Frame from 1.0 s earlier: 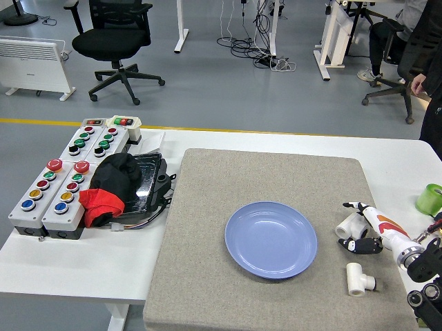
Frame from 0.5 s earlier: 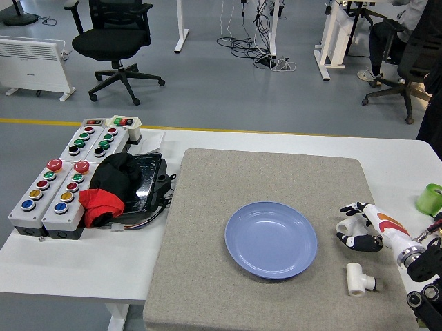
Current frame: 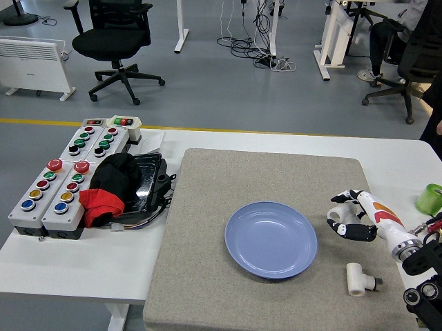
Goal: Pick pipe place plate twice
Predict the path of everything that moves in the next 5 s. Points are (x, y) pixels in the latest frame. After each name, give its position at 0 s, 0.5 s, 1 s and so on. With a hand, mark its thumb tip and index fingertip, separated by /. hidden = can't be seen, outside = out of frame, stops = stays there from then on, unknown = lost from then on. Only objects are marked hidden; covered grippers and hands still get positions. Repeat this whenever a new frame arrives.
white straight pipe coupling: (343, 214) (284, 206) (245, 225) (248, 231) (256, 231) stops
five-fingered robot hand: (327, 221)/(331, 200) (269, 217)/(269, 193) (231, 239)/(228, 213) (235, 243)/(230, 209) (244, 235)/(245, 187) (290, 237)/(291, 185) (322, 291)/(315, 236) (339, 293)/(333, 244) (346, 294)/(340, 249) (347, 293)/(340, 255) (343, 285)/(337, 250)

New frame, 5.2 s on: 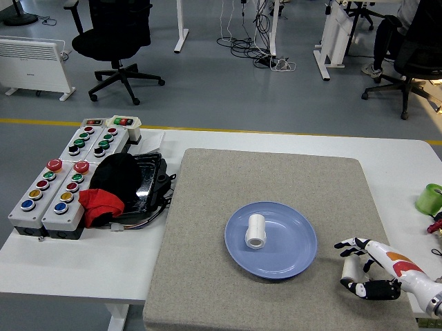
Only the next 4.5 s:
white T-shaped pipe fitting: (357, 271) (323, 247) (296, 239) (287, 244) stops
five-fingered robot hand: (341, 281)/(335, 246) (308, 257)/(302, 224) (280, 249)/(275, 217) (276, 253)/(271, 218) (290, 227)/(294, 187) (333, 200)/(342, 159) (398, 187)/(395, 156) (420, 185)/(403, 163) (421, 185)/(404, 163) (422, 186)/(407, 164)

